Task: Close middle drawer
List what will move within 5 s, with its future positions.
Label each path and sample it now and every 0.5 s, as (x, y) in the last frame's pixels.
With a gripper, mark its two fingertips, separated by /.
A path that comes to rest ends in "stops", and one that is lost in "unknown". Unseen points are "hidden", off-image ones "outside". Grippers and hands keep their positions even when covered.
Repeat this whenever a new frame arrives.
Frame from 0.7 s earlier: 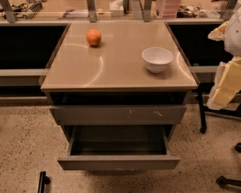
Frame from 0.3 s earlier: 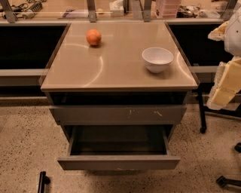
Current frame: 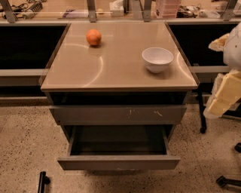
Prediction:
robot gripper: (209, 46)/(208, 115) (204, 79)/(195, 138) (198, 100)/(187, 154) (192, 115)/(181, 168) (182, 133)/(172, 178) (173, 150)/(165, 179) (167, 160)/(165, 167) (167, 161)/(166, 164) (163, 162)/(162, 165) (158, 164)/(157, 166) (151, 168)/(151, 170)

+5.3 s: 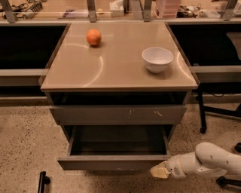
grey drawer: (119, 146) (119, 143) (119, 134) (119, 132) (119, 132) (119, 129) (119, 127) stops
robot gripper: (151, 169)/(151, 172) (151, 162)/(151, 164) (154, 153)/(154, 156) (153, 153)/(153, 156) (151, 151)/(151, 153) (149, 146)/(149, 149) (148, 144)/(148, 146) (149, 148)/(149, 150) (150, 154)/(150, 156) (150, 154)/(150, 157) (154, 152)/(147, 160)

